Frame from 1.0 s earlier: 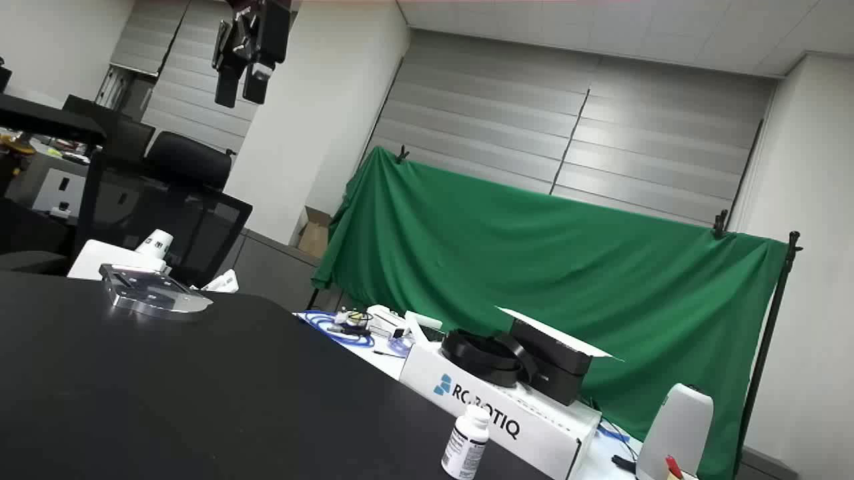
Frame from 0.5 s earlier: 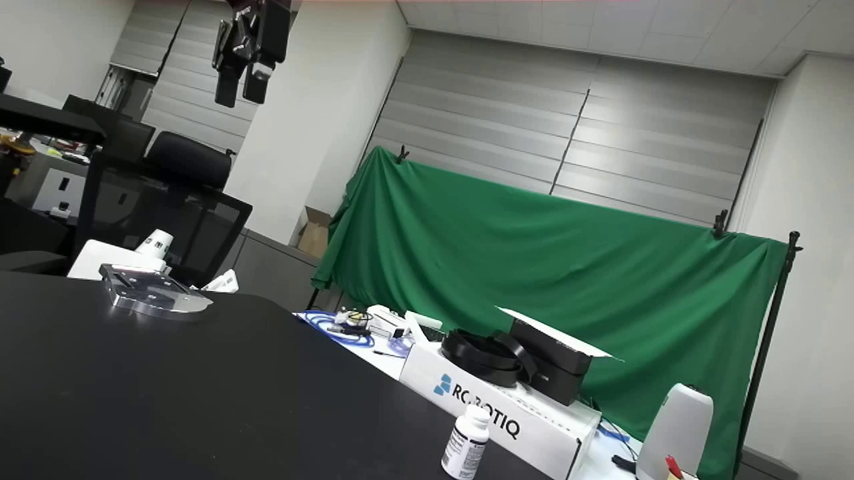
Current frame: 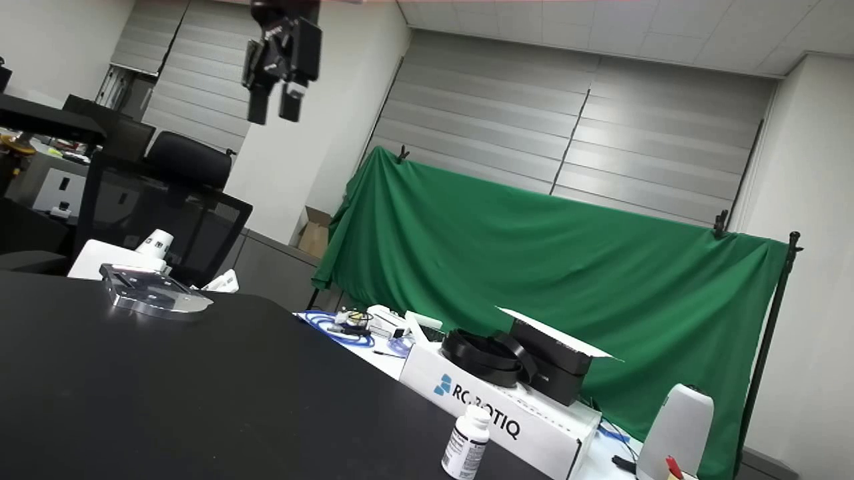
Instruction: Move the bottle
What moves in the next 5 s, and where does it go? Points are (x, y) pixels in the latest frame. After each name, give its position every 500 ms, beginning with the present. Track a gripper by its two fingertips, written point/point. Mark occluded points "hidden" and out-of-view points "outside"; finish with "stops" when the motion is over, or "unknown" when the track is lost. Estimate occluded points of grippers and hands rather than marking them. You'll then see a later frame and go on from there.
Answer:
white pill bottle: (466, 443) (466, 443) (466, 443) (466, 443) (466, 443) (466, 443) (465, 442) (465, 441) (465, 440) (457, 428) (445, 404)
gripper: (290, 120)/(260, 123) (421, 217)/(382, 208) (500, 286)/(460, 271) (513, 297)/(473, 283) (514, 302)/(476, 286) (507, 351)/(474, 329) (512, 394)/(478, 369) (505, 421)/(471, 394) (489, 426)/(460, 401) (481, 426)/(466, 412) (465, 398)/(449, 386)

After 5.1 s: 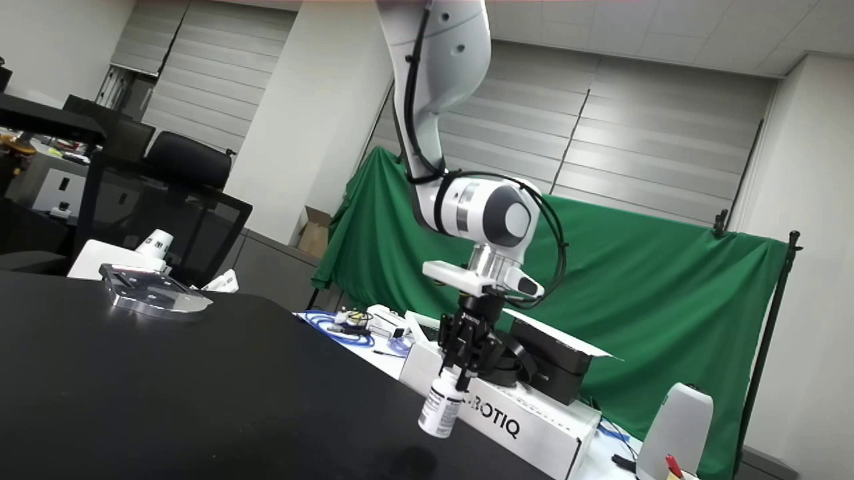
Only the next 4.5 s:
white pill bottle: (443, 401) (410, 374) (351, 385) (252, 429) (209, 456) (211, 470) (206, 479) stops
gripper: (460, 391)/(445, 379) (431, 359)/(415, 349) (375, 367)/(359, 354) (284, 400)/(269, 381) (244, 423)/(228, 398) (243, 437)/(227, 411) (240, 454)/(224, 426) (240, 465)/(216, 429) (287, 400)/(243, 356) (295, 355)/(249, 318)

